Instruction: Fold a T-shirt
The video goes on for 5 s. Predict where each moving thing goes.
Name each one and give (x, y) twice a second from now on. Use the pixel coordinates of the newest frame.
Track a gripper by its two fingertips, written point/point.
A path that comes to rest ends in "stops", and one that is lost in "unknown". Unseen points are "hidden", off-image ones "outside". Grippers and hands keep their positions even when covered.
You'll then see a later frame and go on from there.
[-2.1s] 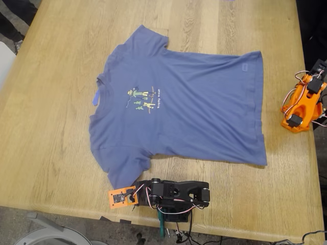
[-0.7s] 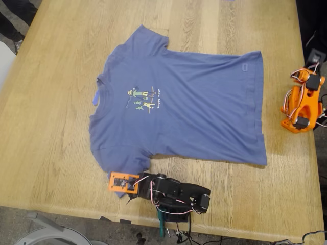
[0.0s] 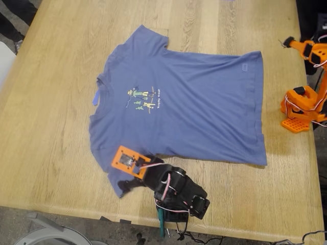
blue T-shirt: (174, 106) (174, 106) (174, 106) (174, 106) (174, 106) (174, 106) (174, 106) (173, 106) (172, 105) (173, 101) (179, 97)
left gripper: (120, 185)/(128, 178) (108, 141)/(119, 133) (101, 129)/(113, 120) (90, 130)/(102, 120) (86, 127)/(98, 118) (89, 125)/(99, 117) (92, 123)/(100, 117) (94, 122)/(100, 117) (98, 121)/(101, 117) (111, 106)/(114, 104) (142, 100)/(145, 99)
right gripper: (284, 44)/(285, 42) (246, 62)/(246, 58) (210, 91)/(212, 78) (193, 104)/(194, 91) (188, 110)/(190, 98) (185, 118)/(187, 106) (182, 125)/(184, 114) (183, 128)/(185, 117) (177, 125)/(179, 115) (176, 111)/(178, 106) (180, 99)/(181, 96)

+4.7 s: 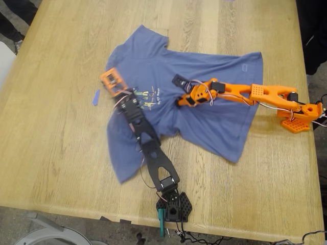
blue T-shirt: (174, 98) (183, 96) (191, 93) (199, 91) (199, 91) (199, 91) (199, 91) (199, 90) (196, 87) (190, 84) (187, 77)
left gripper: (119, 98)/(121, 96) (158, 101)/(161, 100) (198, 104)/(200, 104) (237, 108)/(240, 109) (225, 113)/(239, 114) (216, 113)/(236, 113) (215, 111)/(234, 110) (216, 107)/(228, 106) (214, 100)/(219, 100) (194, 80)/(197, 80) (185, 69)/(188, 69)
right gripper: (177, 104)/(178, 101) (182, 95)/(183, 92) (187, 86)/(187, 83) (192, 77)/(192, 75) (192, 76)/(192, 74) (192, 76)/(192, 73) (192, 76)/(192, 73) (193, 77)/(193, 74) (198, 76)/(198, 73) (199, 58)/(199, 56) (204, 39)/(204, 36)

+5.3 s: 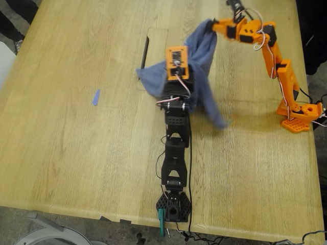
blue T-shirt: (185, 72) (194, 59) (217, 58) (251, 67) (268, 83) (254, 96) (238, 103) (222, 108) (207, 107) (193, 99) (186, 95)
left gripper: (179, 62)/(183, 62) (179, 55)/(184, 55) (189, 58)/(205, 61) (223, 73)/(242, 79) (246, 90)/(263, 99) (237, 94)/(248, 100) (218, 96)/(226, 100) (192, 97)/(198, 99) (169, 93)/(174, 93) (149, 81)/(155, 80) (143, 78)/(148, 77)
right gripper: (207, 28)/(208, 23) (221, 12)/(222, 7) (250, 6)/(252, 3) (286, 8)/(288, 4) (301, 24)/(303, 19) (282, 46)/(283, 41) (258, 58)/(259, 53) (231, 63)/(232, 59) (209, 63)/(209, 59) (192, 54)/(193, 51) (181, 52)/(182, 48)

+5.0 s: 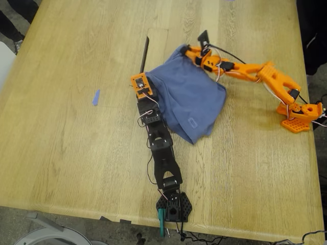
blue T-shirt: (186, 95) (188, 98) (191, 98) (194, 101) (197, 103) (196, 105) (196, 107) (197, 108) (199, 108) stops
left gripper: (143, 78)/(148, 77) (149, 84)/(155, 83) (158, 90)/(163, 89) (171, 102)/(176, 102) (185, 114)/(190, 115) (191, 123)/(196, 124) (196, 129)/(203, 132) (200, 132)/(211, 137) (195, 129)/(214, 135) (192, 121)/(209, 126) (191, 113)/(201, 115)
right gripper: (181, 52)/(182, 48) (191, 57)/(192, 54) (204, 54)/(204, 51) (219, 65)/(218, 62) (234, 79)/(234, 76) (234, 88)/(233, 85) (236, 95)/(236, 90) (241, 95)/(245, 86) (243, 101)/(246, 89) (230, 103)/(232, 93) (215, 103)/(216, 97)

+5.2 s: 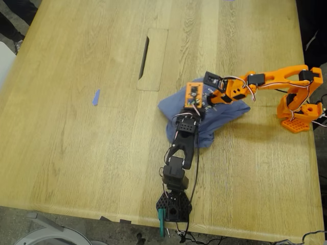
left gripper: (191, 110)/(198, 111) (180, 114)/(186, 114) (174, 116)/(179, 116) (185, 119)/(190, 119) (176, 122)/(181, 123) (156, 145)/(159, 144) (134, 172)/(136, 170) (118, 195)/(118, 192) (126, 199)/(126, 196) (129, 200)/(129, 197) (129, 200)/(129, 197)
right gripper: (209, 103)/(209, 99) (218, 92)/(218, 88) (224, 84)/(223, 80) (221, 98)/(220, 94) (228, 91)/(227, 87) (251, 87)/(252, 84) (278, 86)/(279, 84) (300, 85)/(302, 84) stops

